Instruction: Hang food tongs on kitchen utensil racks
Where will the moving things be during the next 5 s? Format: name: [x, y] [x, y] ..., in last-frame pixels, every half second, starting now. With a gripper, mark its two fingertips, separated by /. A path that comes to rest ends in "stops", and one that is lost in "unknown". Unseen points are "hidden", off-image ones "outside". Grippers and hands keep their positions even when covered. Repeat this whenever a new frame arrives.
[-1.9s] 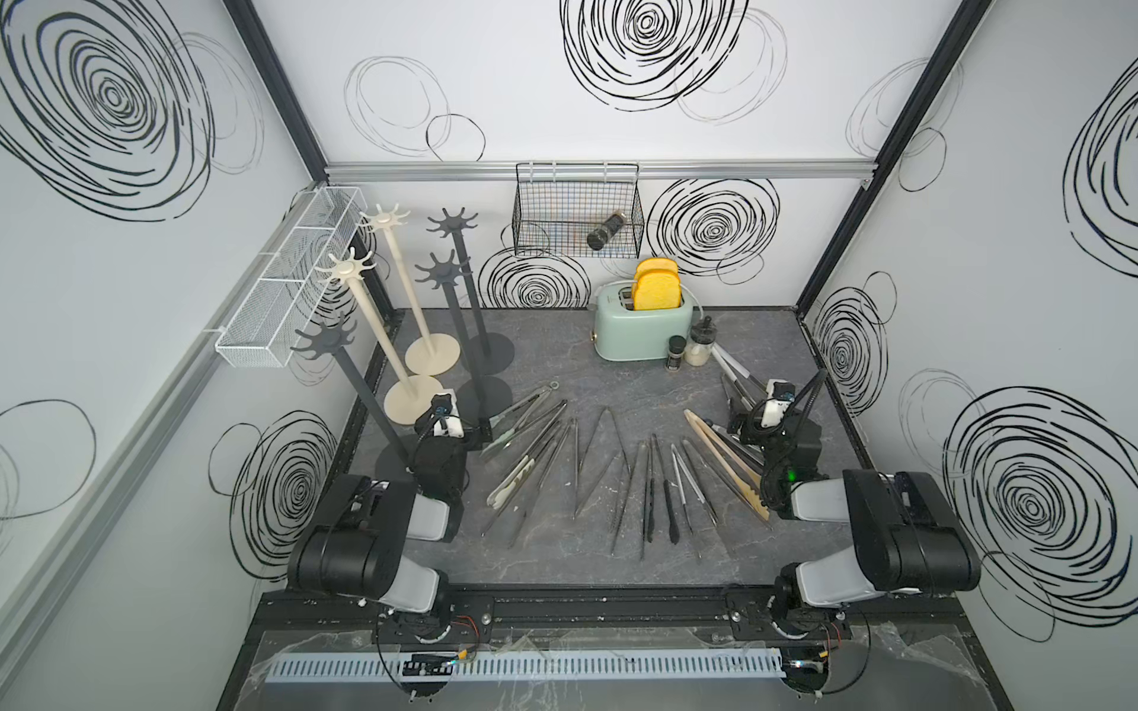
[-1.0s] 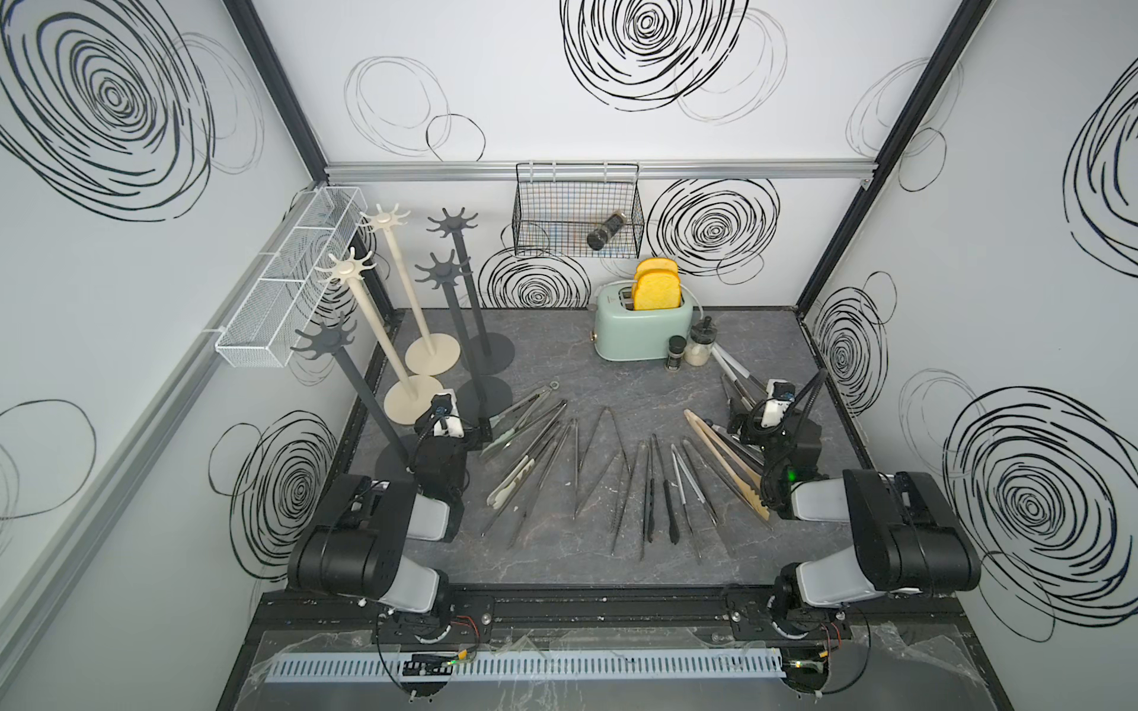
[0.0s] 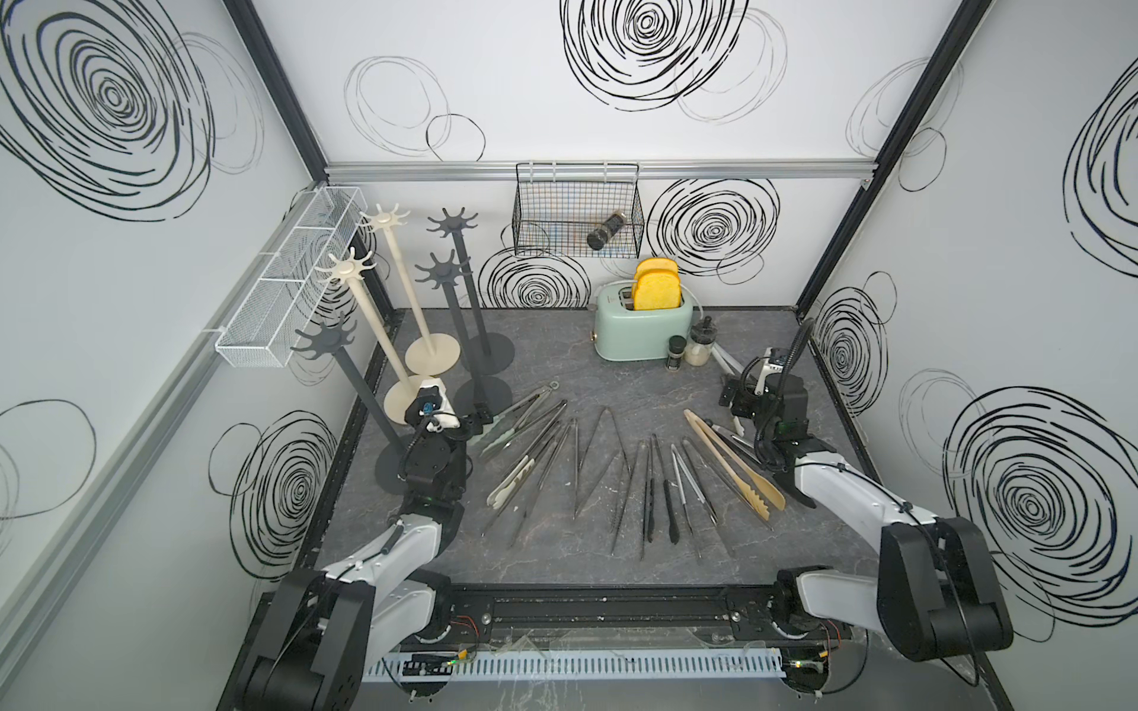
dark grey utensil rack: [462, 338] [462, 338] [462, 338] [457, 338] [456, 332] [460, 323] [517, 321] [588, 320] [640, 329] [653, 328] [655, 320]
left gripper: [462, 409]/[489, 411] [465, 371]/[492, 371] [457, 345]/[485, 345] [449, 338]/[472, 338] [449, 332]/[468, 332] [454, 325]/[474, 325] [511, 320]/[530, 321] [581, 317]/[600, 318] [632, 325]/[649, 328] [646, 325]/[663, 328] [648, 317]/[666, 320]

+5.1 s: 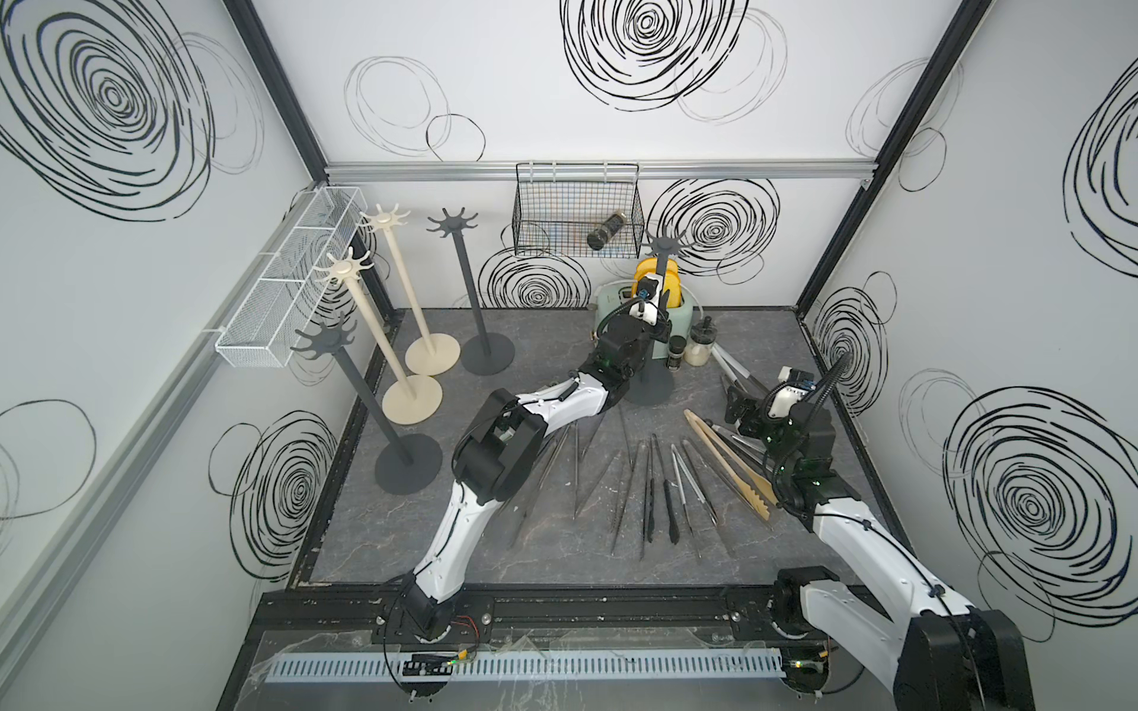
steel tongs: [605, 441] [605, 441] [605, 441] [605, 441] [605, 441] [605, 441] [605, 441] [604, 440] [602, 435] [612, 411] [641, 355]
left gripper: [647, 315]/[665, 318] [645, 317]/[664, 321] [642, 320]/[663, 325] [638, 327]/[659, 333] [626, 355]/[646, 362] [614, 384]/[634, 391] [602, 412]/[621, 419] [598, 425]/[614, 432] [600, 423]/[612, 428] [605, 405]/[617, 410] [619, 352]/[629, 357]
right gripper: [724, 409]/[738, 393] [724, 409]/[738, 393] [724, 409]/[738, 393] [723, 411]/[737, 395] [719, 419]/[730, 403] [713, 426]/[723, 410] [707, 431]/[715, 416] stops

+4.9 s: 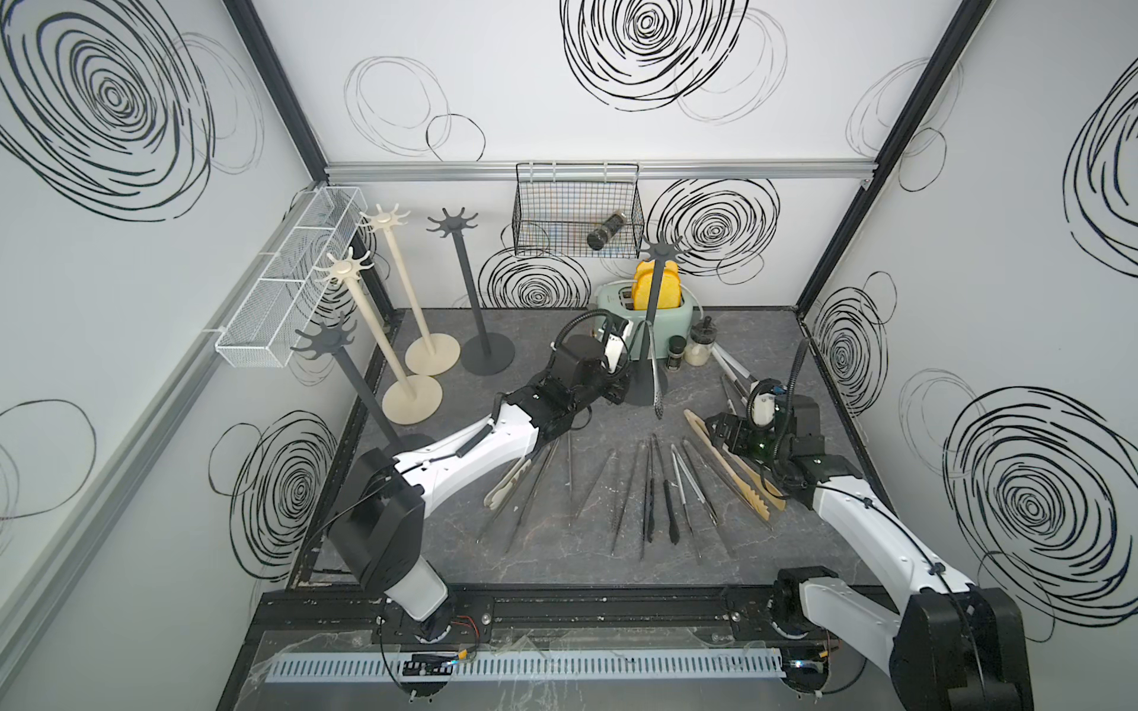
steel tongs: [642, 370] [635, 297] [647, 283] [649, 295] stops
left gripper: [621, 366]/[631, 371] [612, 295]/[622, 299] [624, 277]/[635, 281] [627, 290]/[638, 293] [625, 303]/[638, 308] [615, 317]/[632, 325] [591, 354]/[611, 362] [585, 388]/[604, 395] [586, 397]/[604, 404] [592, 406]/[610, 413] [601, 413]/[619, 420]
right gripper: [706, 432]/[713, 418] [702, 430]/[711, 416] [702, 430]/[711, 416] [702, 430]/[711, 416] [704, 430]/[713, 415] [707, 429]/[716, 414] [726, 379]/[735, 364] [736, 376]/[750, 365] [738, 379]/[752, 368] [743, 379]/[753, 369] [765, 376]/[774, 368]

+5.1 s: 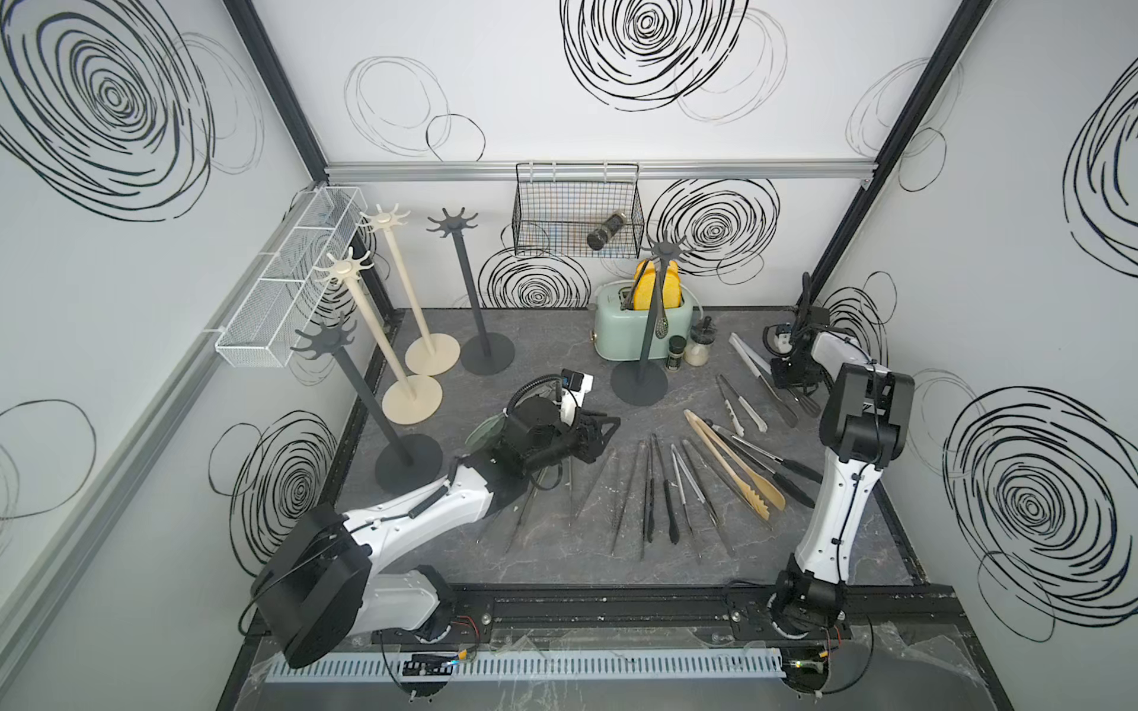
white-handled tongs: [766, 375] [765, 373] [763, 372] [773, 371] [776, 340] [730, 324] [713, 317] [707, 312] [700, 314] [696, 322] [691, 325]
right gripper: [770, 375]/[779, 368] [761, 366]/[770, 359] [756, 361]/[766, 355] [766, 359]/[777, 354] [776, 341]/[785, 332] [727, 319]/[736, 310] [710, 310]/[719, 301] [704, 303]/[712, 295] [697, 304]/[706, 295] [691, 312]/[700, 304] [688, 315]/[697, 306]

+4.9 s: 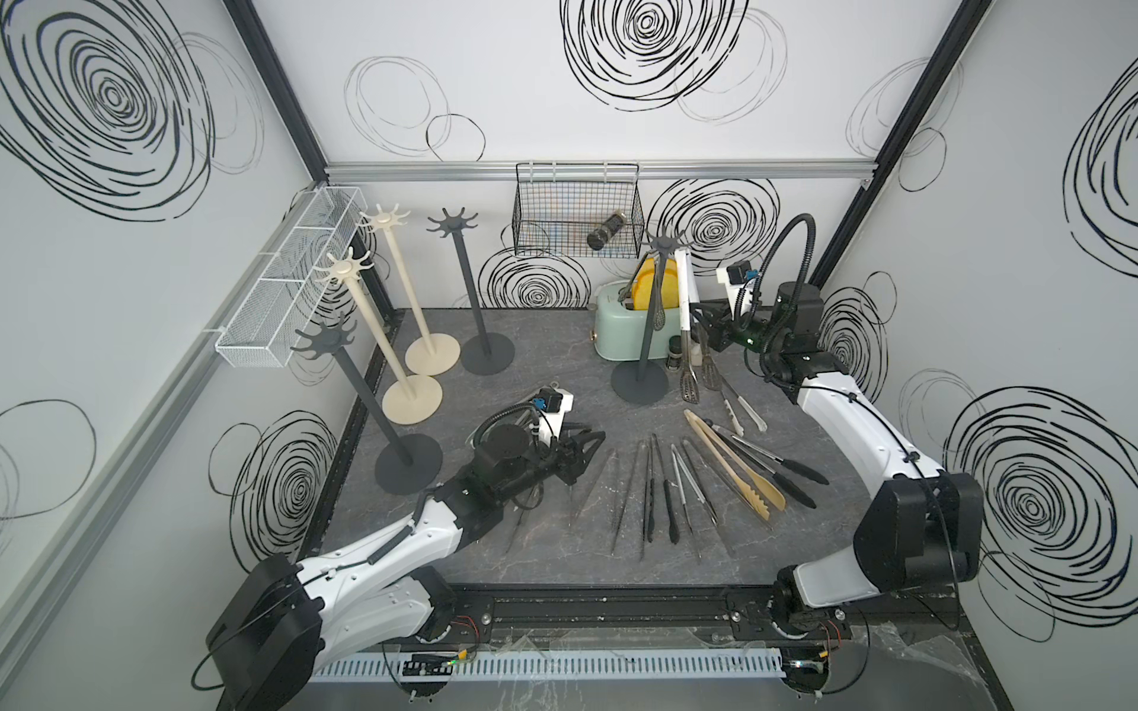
slim steel tongs: [569, 467] [569, 467] [569, 467] [569, 467] [569, 467] [569, 467] [569, 467] [569, 467] [568, 467] [573, 462] [583, 428]
left gripper: [590, 425]/[606, 434] [587, 428]/[603, 437] [587, 430]/[603, 439] [585, 429]/[602, 439] [579, 430]/[597, 441] [561, 422]/[579, 434] [561, 459]/[583, 466] [564, 471]/[586, 475] [569, 464]/[583, 468] [580, 457]/[590, 460] [590, 432]/[601, 435]
right gripper: [690, 315]/[699, 306] [681, 318]/[690, 309] [677, 318]/[686, 309] [678, 322]/[687, 312] [679, 335]/[689, 319] [689, 353]/[698, 333] [693, 374]/[702, 356] [690, 386]/[699, 372] stops

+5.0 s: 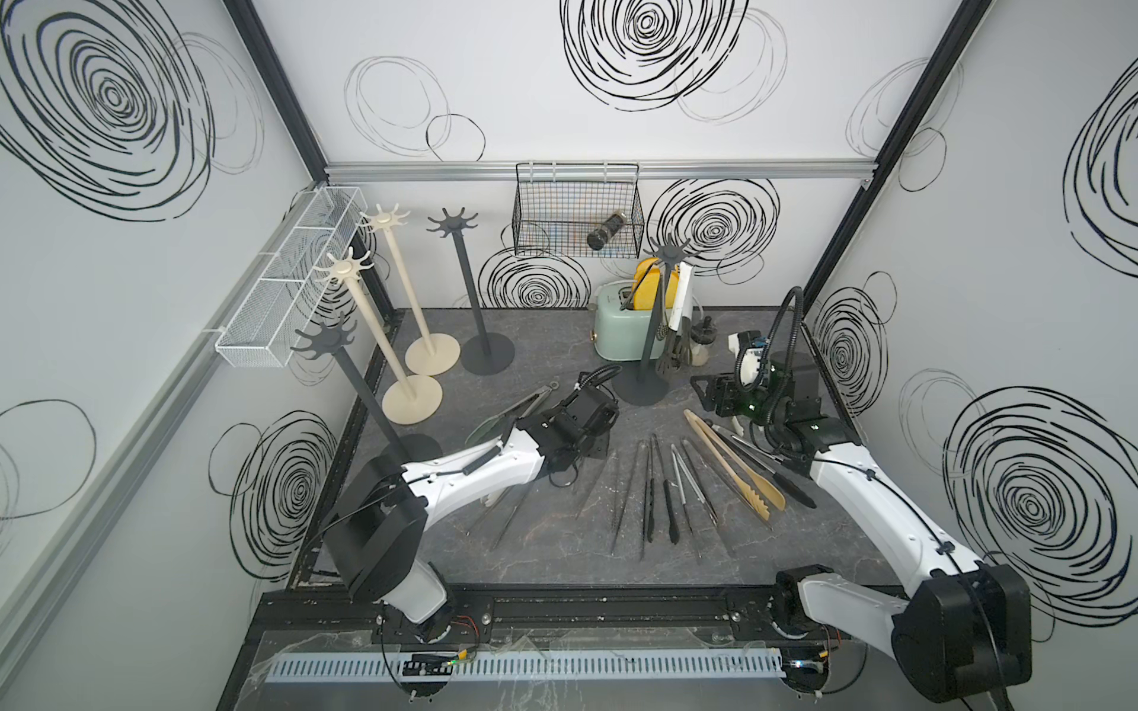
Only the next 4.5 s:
slim steel tongs: [583, 428] [628, 361] [667, 311] [679, 306] [674, 308] [671, 304] [667, 305] [664, 312] stops
left gripper: [590, 432]/[601, 435] [628, 377]/[638, 380] [670, 334]/[681, 338] [686, 325]/[697, 329] [692, 325]/[702, 329] [693, 322]/[704, 326] [693, 320]/[705, 324] [691, 321]/[707, 326] stops

